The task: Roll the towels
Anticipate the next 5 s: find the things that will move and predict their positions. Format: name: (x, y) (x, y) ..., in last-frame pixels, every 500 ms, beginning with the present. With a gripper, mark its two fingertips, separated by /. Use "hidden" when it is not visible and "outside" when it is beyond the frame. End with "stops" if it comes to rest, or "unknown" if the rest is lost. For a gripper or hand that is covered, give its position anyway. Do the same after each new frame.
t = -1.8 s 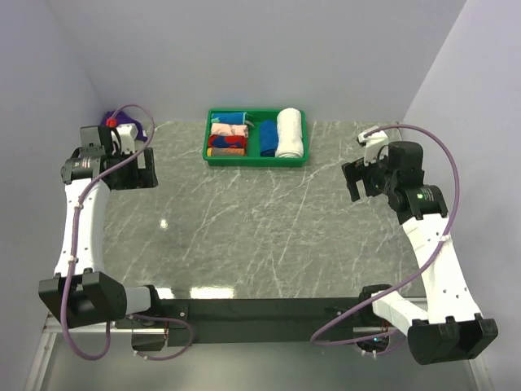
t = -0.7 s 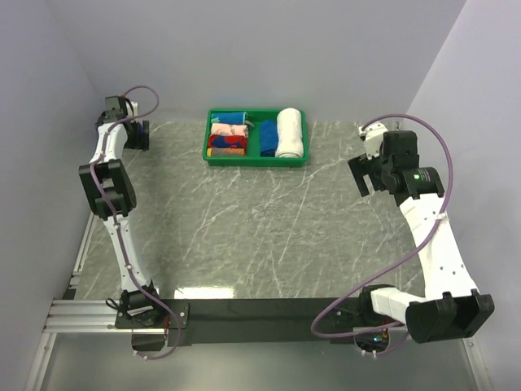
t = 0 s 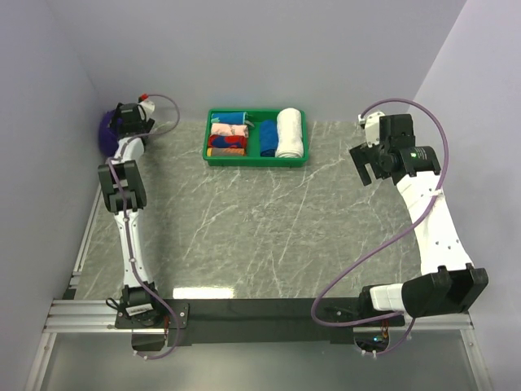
purple towel: (116, 134) (118, 140) (143, 165) (215, 219) (249, 241) (249, 241) (249, 241) (283, 214) (306, 191) (299, 200) (299, 214)
robot's left gripper: (113, 123)/(134, 133) (128, 131)/(129, 131) (150, 158)/(151, 159) (233, 202)/(239, 220) (216, 196)/(228, 208) (190, 201)/(208, 213) (188, 204)/(207, 215) (194, 200)/(210, 212) (209, 193)/(225, 207) (214, 179)/(230, 191) (250, 207)/(252, 237)
robot's right gripper: (369, 175)/(399, 163) (371, 177)/(398, 165) (360, 182)/(384, 169) (353, 194)/(376, 185) (336, 216)/(346, 212) (289, 246)/(297, 240) (279, 257)/(281, 254) (289, 189)/(289, 189) (307, 188)/(307, 188) (319, 149)/(319, 149) (312, 191)/(312, 191)

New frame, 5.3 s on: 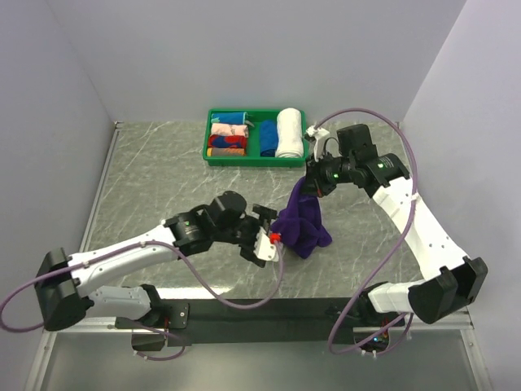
purple towel: (301, 222) (302, 220) (303, 218) (269, 180) (242, 158) (250, 185) (280, 217) (279, 213) (269, 216) (261, 218) (259, 219)
robot's left gripper: (279, 218)/(272, 248) (305, 216)/(297, 241) (301, 219)/(300, 222) (215, 167)/(215, 167) (160, 103)/(160, 103) (240, 203)/(240, 203) (241, 183)/(244, 189) (204, 217)/(204, 218) (192, 241)/(193, 241) (198, 220)/(199, 221) (198, 220)/(198, 220)
robot's right gripper: (300, 190)/(300, 190) (296, 187)/(296, 187) (296, 186)/(296, 186) (290, 162)/(290, 162) (290, 96)/(290, 96) (334, 178)/(334, 178) (357, 209)/(357, 209) (351, 191)/(351, 191) (333, 187)/(347, 175) (321, 223)/(327, 217) (314, 249)/(318, 243)

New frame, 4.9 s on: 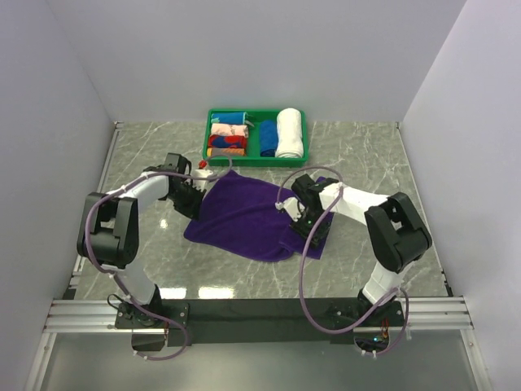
purple towel: (258, 218) (263, 226) (261, 233) stops
robot's left gripper: (198, 219)/(198, 219) (185, 236)/(185, 236) (169, 251)/(170, 252) (169, 181)/(177, 183) (177, 185)/(185, 187) (184, 192)/(192, 192) (186, 192)/(193, 192) (186, 192)/(193, 192) (192, 192)/(193, 192) (192, 191)/(192, 191) (216, 225)/(222, 234)
robot's right gripper: (313, 249)/(317, 242) (340, 257)/(343, 249) (343, 255)/(345, 245) (334, 198)/(342, 193) (333, 193)/(344, 191) (332, 197)/(342, 196) (335, 188)/(347, 189) (338, 193)/(344, 193) (339, 194)/(339, 194) stops

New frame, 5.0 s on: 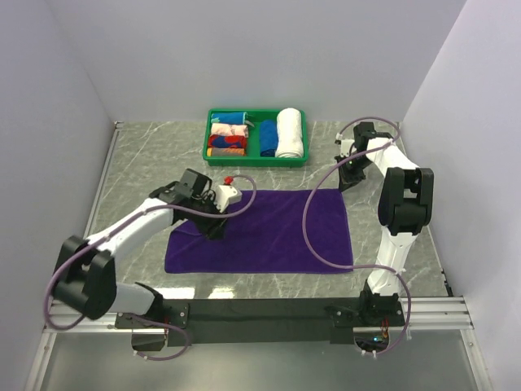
purple towel: (262, 233) (262, 233) (262, 233) (258, 228) (257, 220) (258, 215) stops
robot's left gripper: (217, 227)/(223, 236) (209, 221)/(215, 228) (211, 224)/(211, 224) (174, 179)/(174, 179) (174, 179)/(174, 179) (174, 177)/(174, 177) (163, 179)/(172, 180) (156, 220)/(161, 224) (168, 243)/(171, 246) (164, 248)/(167, 250) (159, 206)/(166, 210)
robot's right gripper: (340, 191)/(340, 191) (339, 192)/(339, 192) (340, 194)/(340, 194) (340, 181)/(340, 181) (339, 178)/(339, 178) (338, 173)/(338, 173) (339, 178)/(348, 177) (352, 215)/(352, 215) (341, 242)/(341, 242) (345, 245)/(345, 245) (339, 217)/(347, 213)

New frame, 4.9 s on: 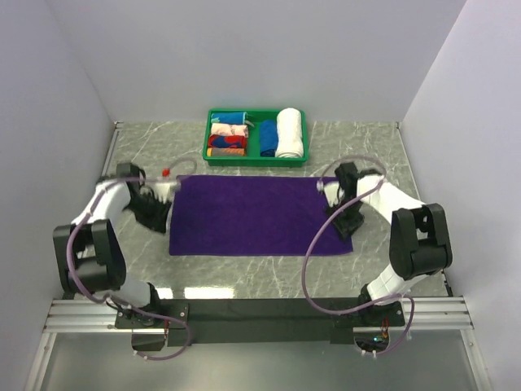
purple towel: (260, 216) (260, 216) (260, 216) (260, 216) (260, 216) (260, 216) (260, 216) (260, 217) (260, 228) (260, 230) (260, 234)
robot's left gripper: (160, 228)/(165, 232) (164, 165)/(172, 167) (166, 165)/(175, 166) (174, 167)/(183, 169) (177, 172)/(185, 174) (180, 176)/(186, 177) (179, 176)/(179, 176) (173, 180)/(173, 180) (171, 220)/(171, 220) (170, 225)/(170, 225) (168, 239)/(168, 239)
robot's right gripper: (341, 239)/(349, 235) (338, 170)/(344, 169) (334, 179)/(341, 178) (335, 178)/(336, 178) (334, 178)/(334, 178) (334, 178)/(334, 178) (334, 177)/(334, 177) (338, 176)/(338, 176) (347, 212)/(347, 212) (348, 221)/(348, 221) (351, 238)/(351, 238)

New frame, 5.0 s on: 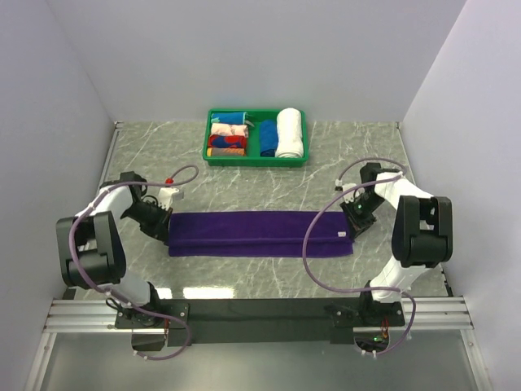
purple towel: (260, 234) (260, 234) (260, 235) (260, 236) (260, 237) (260, 237) (260, 236) (260, 226) (261, 226) (266, 226) (276, 224)
robot's left gripper: (168, 240)/(168, 240) (169, 240)/(169, 240) (167, 239)/(167, 239) (167, 241)/(167, 241) (165, 242)/(166, 243) (166, 227)/(170, 231) (175, 237)/(179, 240) (179, 220)/(186, 223) (176, 212)/(187, 216) (174, 210)/(186, 215) (173, 209)/(187, 215)
robot's right gripper: (351, 238)/(351, 238) (352, 236)/(352, 236) (354, 235)/(354, 235) (354, 240)/(354, 240) (354, 243)/(355, 242) (349, 233)/(351, 232) (346, 246)/(349, 244) (346, 206)/(352, 204) (345, 216)/(353, 215) (341, 218)/(341, 218) (363, 214)/(363, 214)

